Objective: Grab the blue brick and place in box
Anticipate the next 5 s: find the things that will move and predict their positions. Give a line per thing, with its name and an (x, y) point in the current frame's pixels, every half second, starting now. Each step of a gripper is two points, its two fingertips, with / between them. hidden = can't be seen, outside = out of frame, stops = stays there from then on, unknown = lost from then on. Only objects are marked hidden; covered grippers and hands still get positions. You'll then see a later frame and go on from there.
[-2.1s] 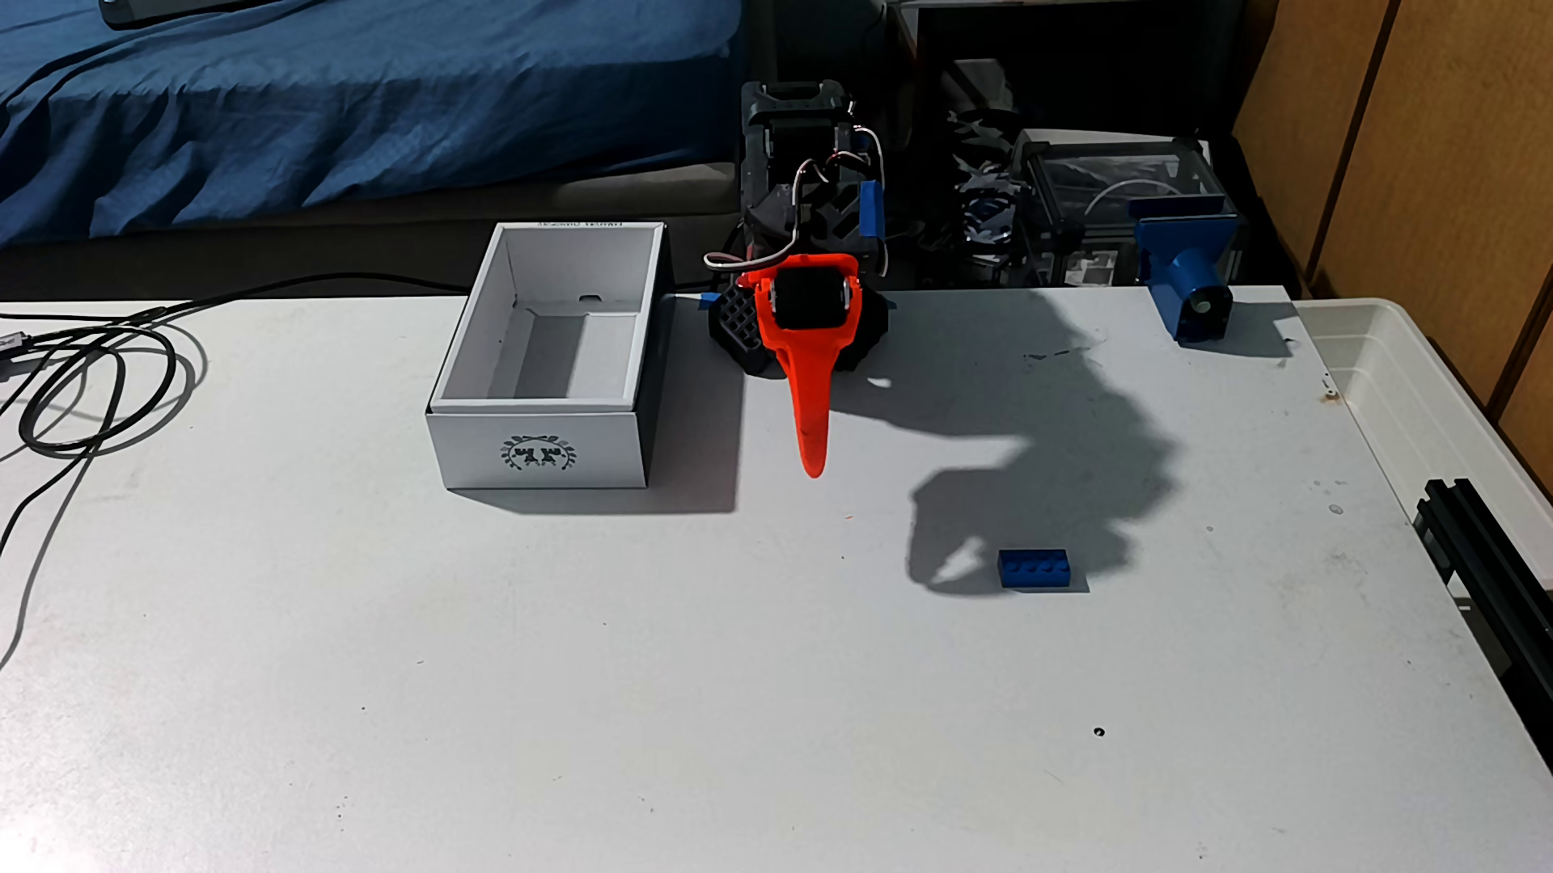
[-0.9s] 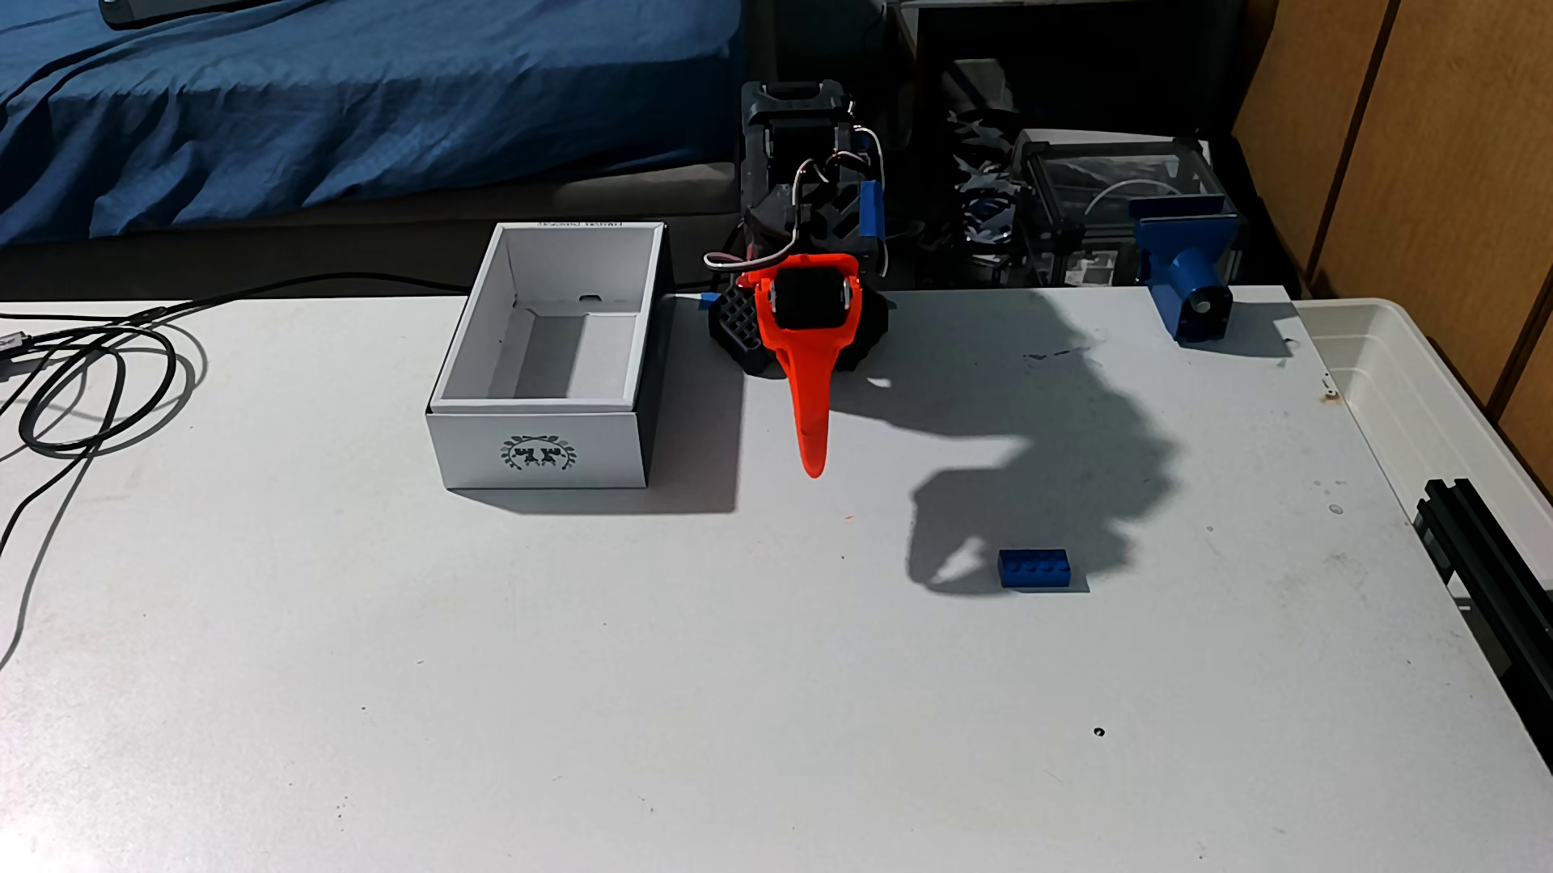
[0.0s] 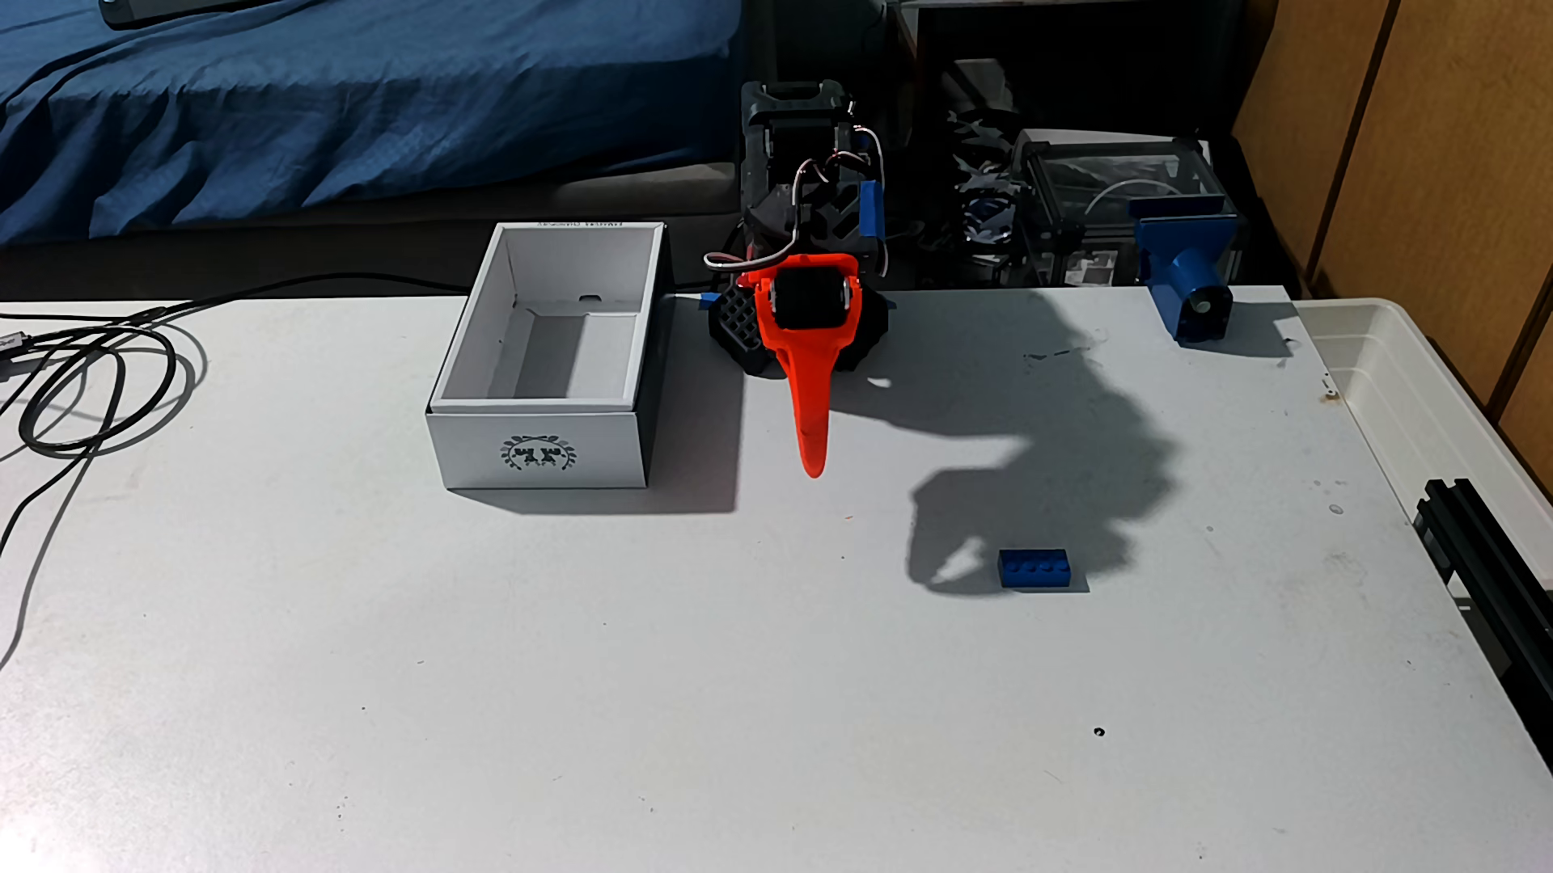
gripper: (816, 477)/(816, 477) (816, 477)/(816, 477) (816, 477)/(816, 477) (812, 477)/(812, 477) (740, 460)/(740, 460) (711, 302)/(711, 302) (699, 261)/(699, 261) (774, 356)/(774, 356) (840, 413)/(840, 414) (819, 438)/(819, 438) (821, 459)/(821, 459)

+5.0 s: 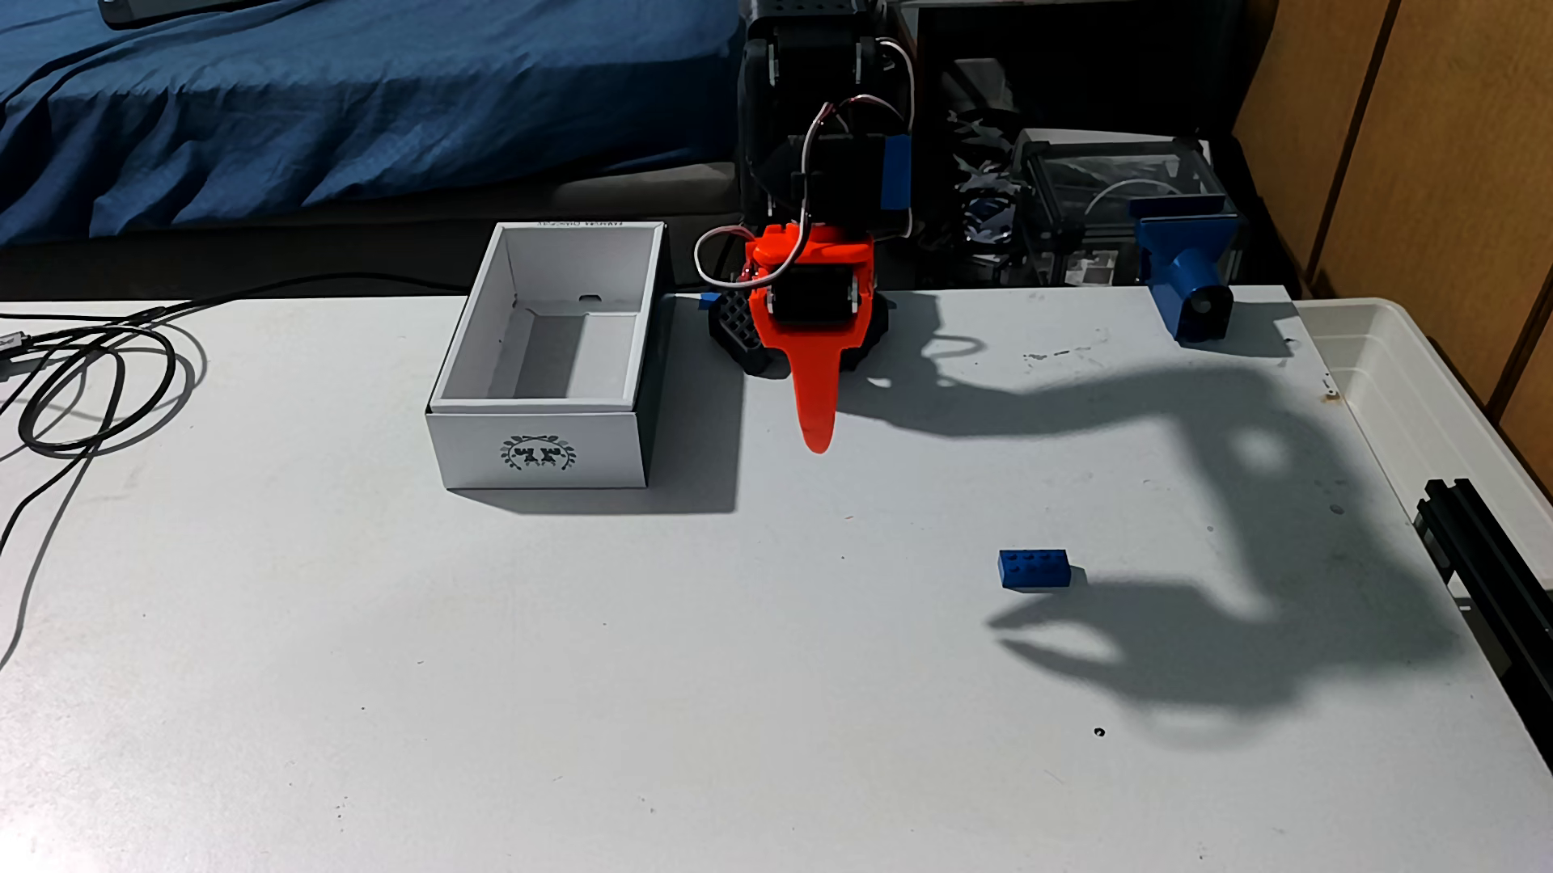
gripper: (821, 459)/(821, 459) (855, 463)/(856, 463) (946, 435)/(946, 435) (1008, 441)/(1008, 441) (1047, 484)/(1047, 484) (1055, 484)/(1055, 484) (1036, 501)/(1054, 532) (973, 513)/(985, 556) (980, 534)/(990, 577) (1015, 531)/(1022, 572) (1028, 553)/(1035, 596)

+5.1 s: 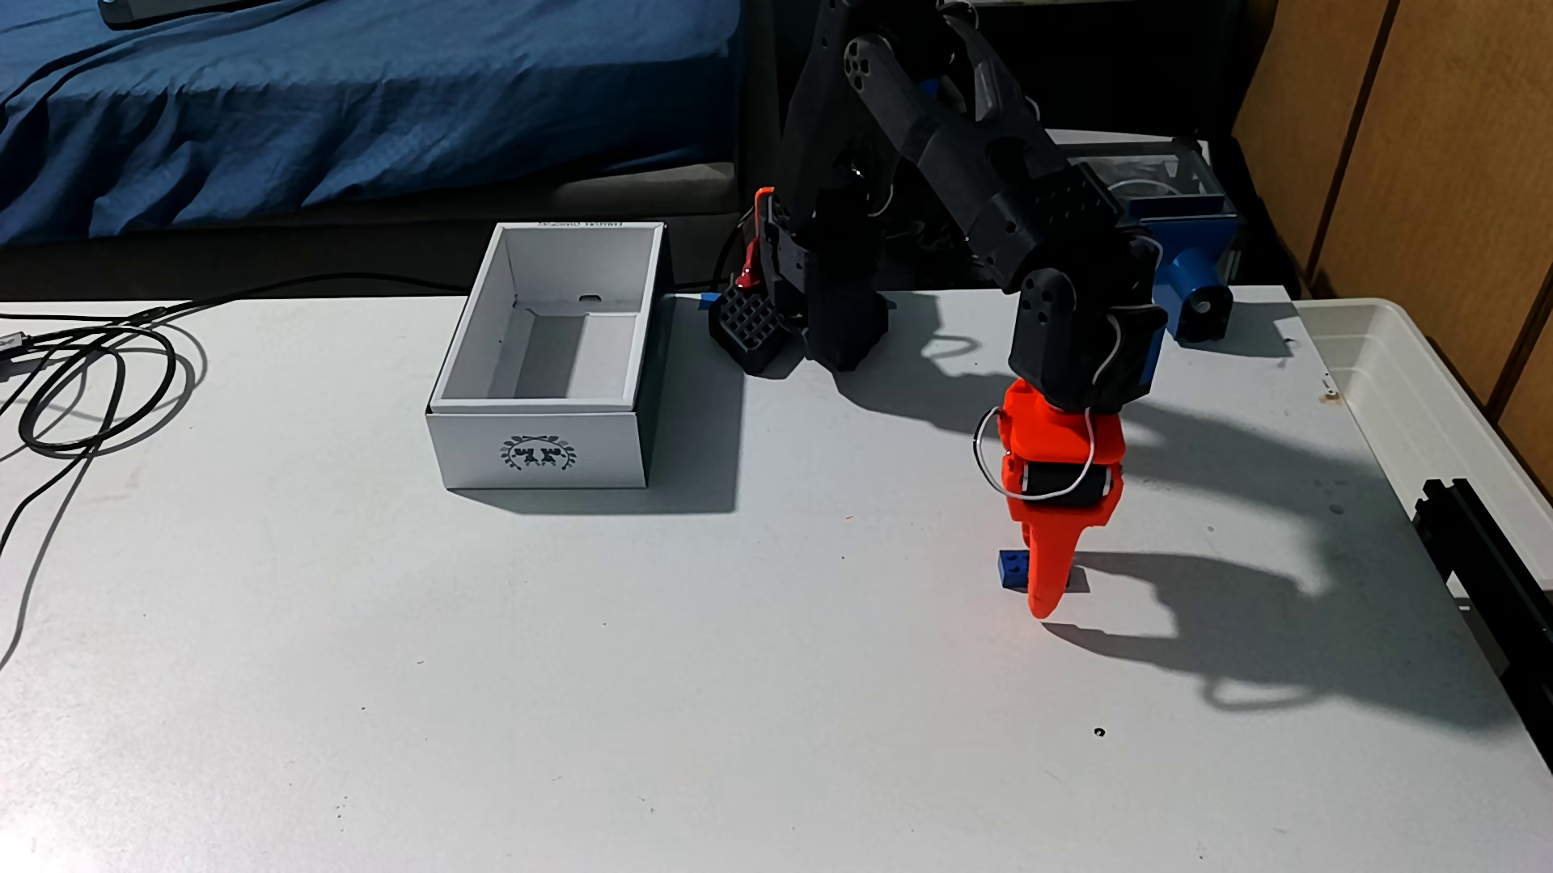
blue brick: (1034, 567) (1032, 565) (1031, 563) (1031, 563) (1017, 548) (1003, 533) (953, 508) (850, 469) (708, 440) (626, 426) (590, 404)
gripper: (1031, 554)/(1038, 597) (1045, 545)/(1053, 574) (1045, 544)/(1052, 565) (1041, 546)/(1049, 567) (1032, 550)/(1039, 566) (1024, 546)/(1029, 557) (964, 489)/(966, 501) (850, 449)/(847, 459) (723, 442)/(715, 452) (615, 419)/(603, 426) (611, 402)/(600, 410)

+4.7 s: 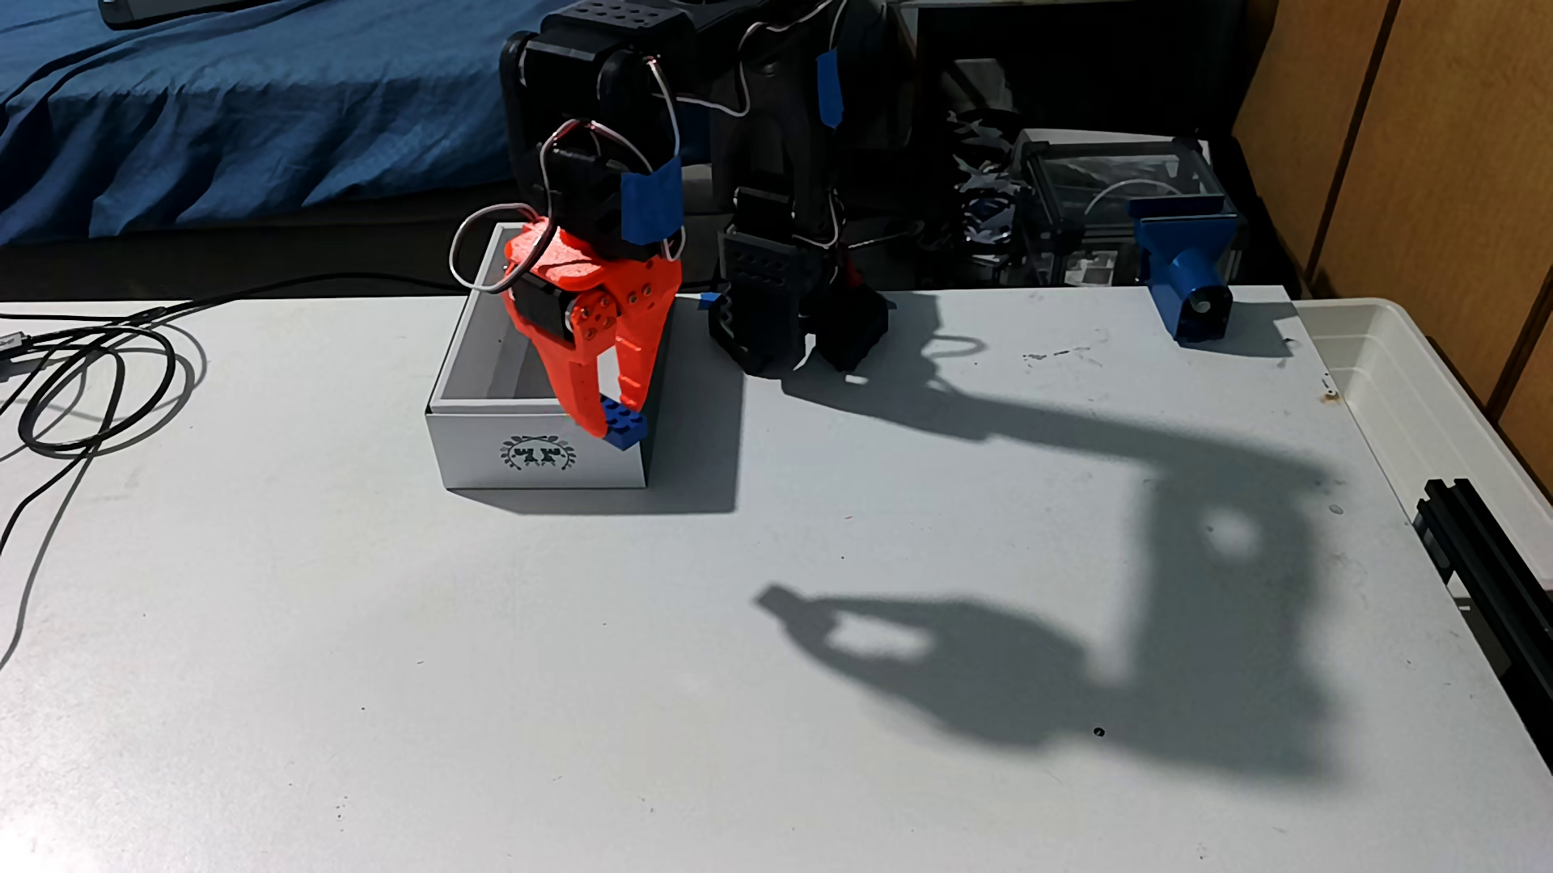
blue brick: (616, 422) (572, 392) (507, 343) (500, 311) (556, 289) (565, 303) (557, 347) (548, 391) stops
gripper: (629, 419)/(617, 427) (585, 389)/(574, 397) (513, 340)/(502, 348) (499, 308)/(489, 315) (564, 287)/(554, 294) (568, 299)/(559, 306) (554, 305)/(531, 321) (555, 315)/(532, 333) (625, 373)/(620, 394) (741, 373)/(741, 375) (779, 372)/(779, 372)

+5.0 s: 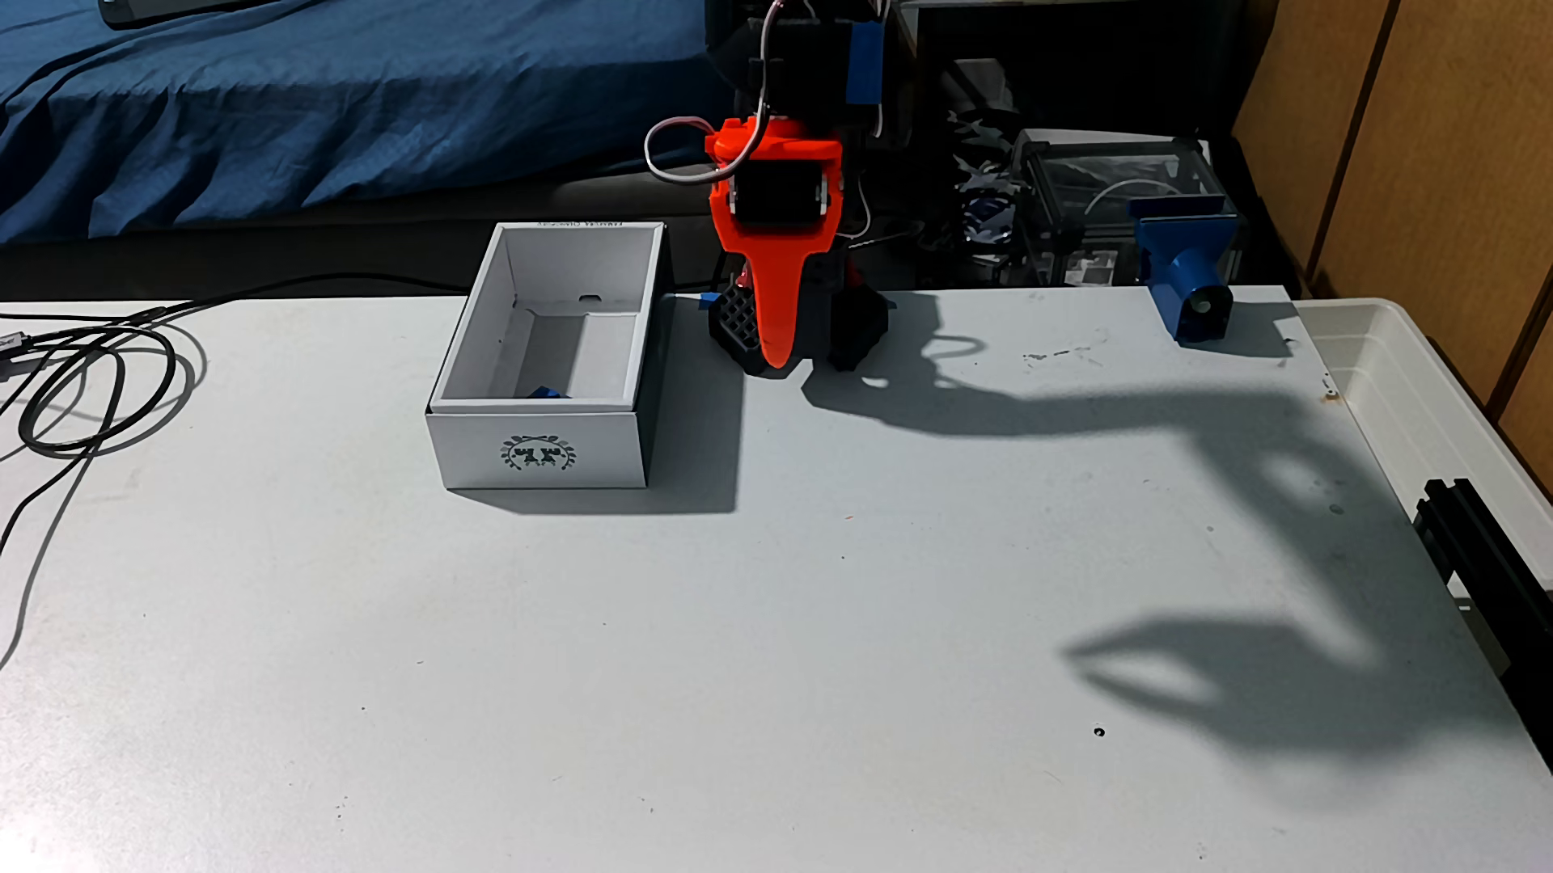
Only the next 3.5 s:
gripper: (779, 372)/(779, 372) (785, 387)/(785, 387) (776, 447)/(776, 447) (757, 482)/(757, 482) (778, 426)/(778, 426) (788, 461)/(788, 461) (790, 480)/(790, 480) (790, 480)/(790, 480)

